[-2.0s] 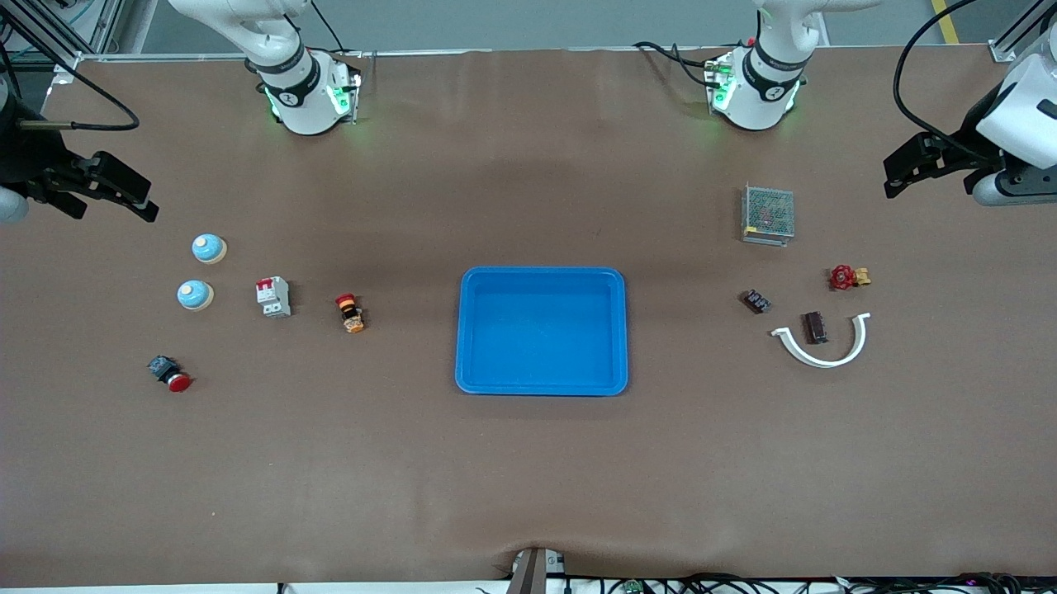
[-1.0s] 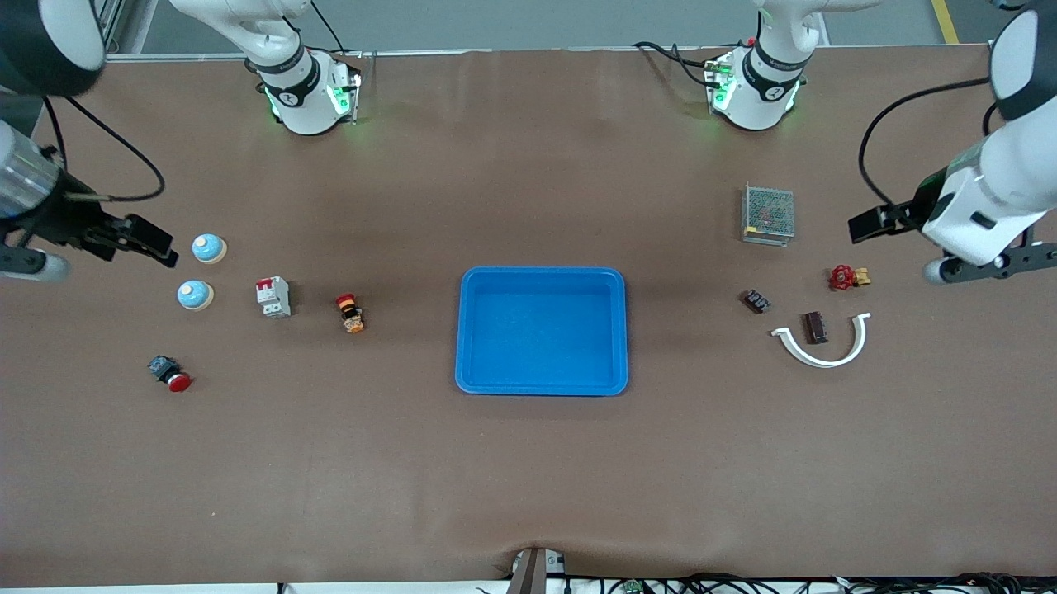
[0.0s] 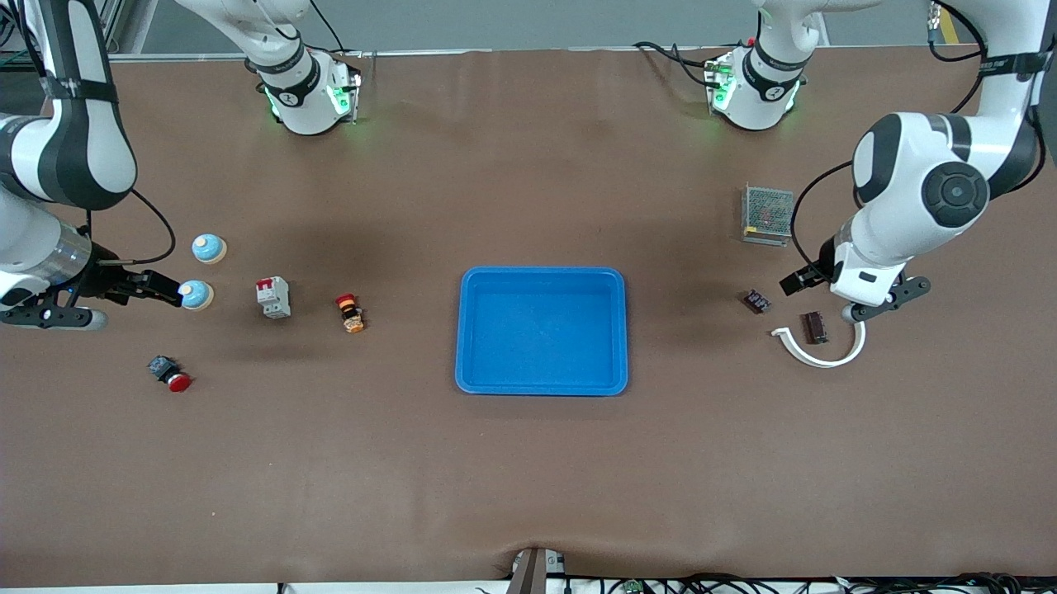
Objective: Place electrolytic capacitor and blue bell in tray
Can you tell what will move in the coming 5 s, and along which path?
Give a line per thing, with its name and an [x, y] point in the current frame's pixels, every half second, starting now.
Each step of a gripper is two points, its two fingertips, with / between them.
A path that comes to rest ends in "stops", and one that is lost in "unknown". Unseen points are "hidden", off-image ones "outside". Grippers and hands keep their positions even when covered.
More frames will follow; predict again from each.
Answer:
light blue bell: [195, 294] [195, 294] [195, 294] [195, 294] [195, 294] [195, 294] [194, 294] [192, 294] [183, 298] [174, 302] [166, 314]
small black electrolytic capacitor: [755, 302] [755, 302] [755, 302] [755, 302] [754, 303] [721, 304] [660, 304] [607, 304] [598, 305] [590, 307] [590, 307]
robot's left gripper: [788, 290]/[827, 271] [765, 305]/[792, 284] [753, 316]/[775, 295] [749, 314]/[767, 296] [752, 311]/[762, 301] [729, 319]/[738, 309] [665, 318]/[673, 307] [604, 315]/[611, 303] [587, 313]/[593, 301] [586, 320]/[597, 299] [597, 325]/[616, 287]
robot's right gripper: [129, 301]/[178, 302] [147, 306]/[192, 307] [160, 308]/[203, 307] [165, 303]/[207, 302] [167, 300]/[207, 298] [171, 299]/[211, 298] [173, 299]/[213, 298] [179, 301]/[208, 298] [180, 303]/[208, 300] [165, 311]/[195, 304] [151, 320]/[184, 315]

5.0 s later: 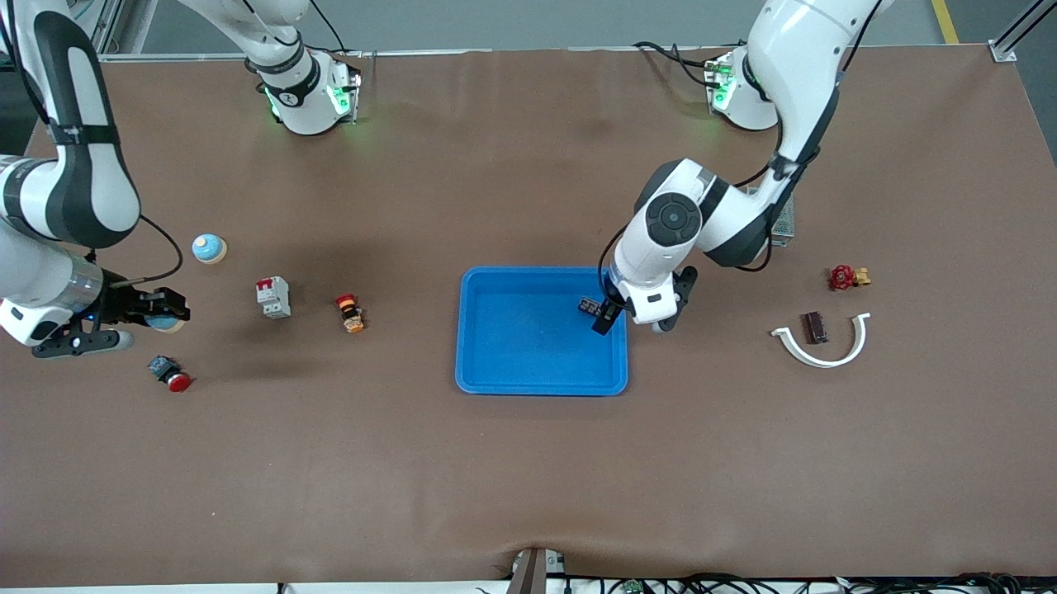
light blue bell: [165, 315] [256, 313] [346, 300] [414, 295] [449, 297] [472, 300] [495, 303] [500, 304] [501, 304] [502, 304] hidden
dark brown electrolytic capacitor: [814, 327] [814, 327] [814, 327] [814, 327] [814, 327] [814, 327] [814, 327] [812, 324] [809, 322] [792, 326] [757, 337]
robot's left gripper: [600, 324]/[619, 286] [683, 330]/[709, 291] [769, 323]/[806, 294] [803, 311]/[834, 301] [815, 313]/[844, 308] [812, 321]/[837, 318] [810, 325]/[834, 321] [811, 325]/[824, 323] [812, 321]/[826, 318] [794, 319]/[808, 314] [763, 330]/[775, 323]
robot's right gripper: [153, 321]/[187, 316] [243, 314]/[276, 318] [337, 297]/[370, 307] [401, 293]/[430, 306] [445, 304]/[473, 319] [464, 310]/[490, 324] [485, 300]/[510, 314] [483, 301]/[508, 314] [486, 299]/[511, 312] [486, 298]/[516, 313] [487, 298]/[523, 316]

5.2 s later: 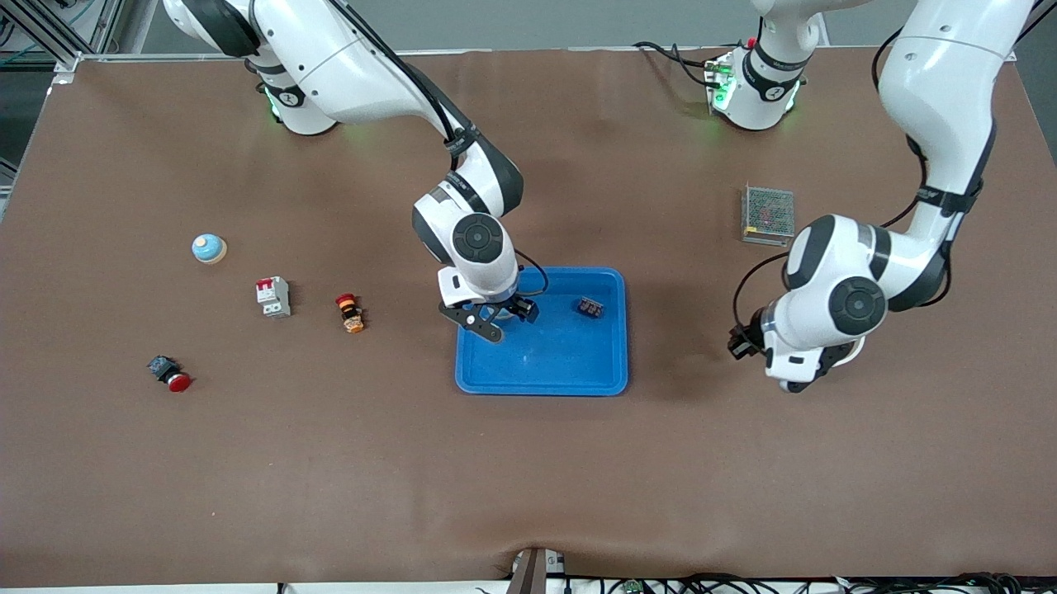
dark brown electrolytic capacitor: [740, 343] [665, 353] [636, 354] [608, 354] [590, 355] stops
robot's left gripper: [735, 341]/[746, 332] [663, 349]/[672, 338] [622, 347]/[629, 334] [587, 353]/[591, 339] [583, 357]/[587, 344] [579, 371]/[588, 336] [588, 382]/[601, 339] [634, 362]/[664, 322] [711, 329]/[755, 294] [773, 297]/[827, 269] [843, 255]/[909, 238]
robot's right gripper: [486, 296]/[523, 316] [461, 310]/[501, 327] [388, 339]/[433, 345] [298, 349]/[347, 345] [234, 348]/[282, 343] [225, 311]/[271, 310] [217, 292]/[260, 291] [192, 281]/[235, 280] [197, 272]/[238, 272] [188, 263]/[229, 261] [173, 257]/[213, 254]

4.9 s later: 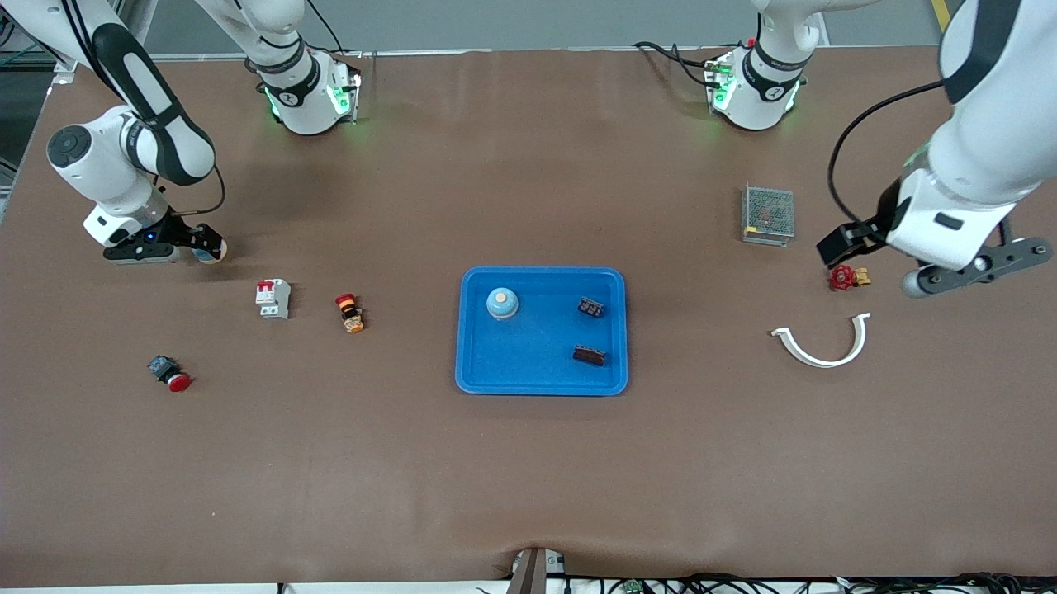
light blue bell: [208, 248] [208, 248] [208, 248] [207, 248] [207, 249] [205, 251] [206, 256] [206, 266] [209, 283] [230, 295] [302, 295]
robot's left gripper: [830, 262]/[895, 243] [868, 231]/[937, 223] [860, 224]/[928, 217] [861, 226]/[929, 219] [863, 233]/[930, 226] [862, 239]/[928, 232] [862, 244]/[929, 237] [858, 243]/[924, 236] [863, 242]/[929, 235] stops
robot's right gripper: [175, 259]/[216, 256] [175, 256]/[215, 253] [179, 256]/[219, 253] [184, 255]/[223, 252] [188, 257]/[223, 253] [193, 258]/[220, 256] [194, 265]/[222, 262] [194, 277]/[221, 273] [192, 297]/[221, 294] [207, 312]/[237, 310] [286, 305]/[316, 311]

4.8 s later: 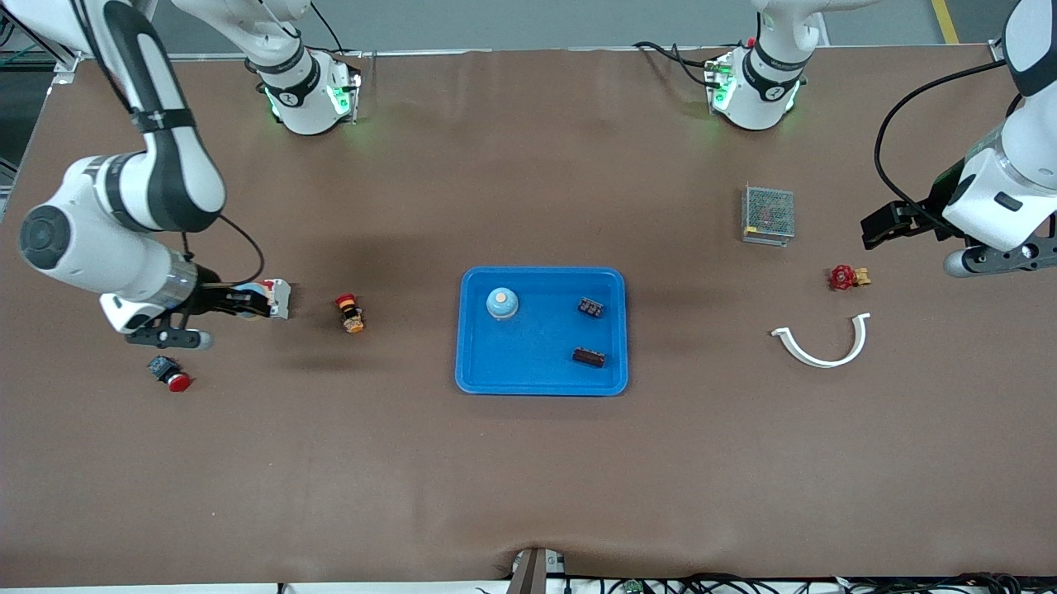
light blue bell: [253, 299] [353, 292] [435, 296] [464, 315] [484, 330] [491, 338] [493, 342] stops
robot's left gripper: [868, 243]/[934, 235] [867, 244]/[932, 236] [866, 247]/[930, 238] [864, 251]/[927, 243] [863, 252]/[927, 244] [863, 250]/[927, 243] [865, 238]/[930, 231] [865, 230]/[931, 223] [872, 218]/[939, 211] stops
robot's right gripper: [240, 310]/[270, 312] [335, 296]/[365, 306] [418, 298]/[444, 315] [457, 317]/[481, 337] [462, 332]/[485, 353] [471, 339]/[492, 359] [476, 341]/[498, 361] [479, 342]/[500, 362] [481, 342]/[502, 362] [478, 344]/[501, 364] [472, 343]/[504, 370]

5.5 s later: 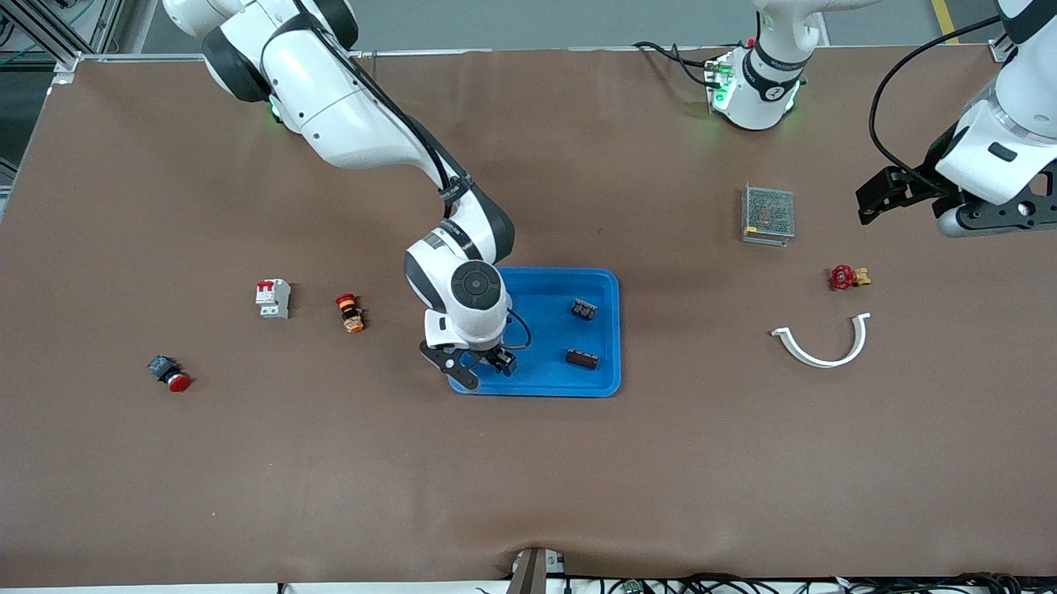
robot's right gripper: [465, 342]/[499, 368] [475, 324]/[510, 350] [459, 324]/[497, 352] [386, 332]/[432, 351] [255, 348]/[309, 354] [203, 372]/[258, 377] [131, 388]/[187, 387] [103, 389]/[157, 387] [129, 378]/[178, 377] [112, 370]/[164, 367] [63, 311]/[127, 304]

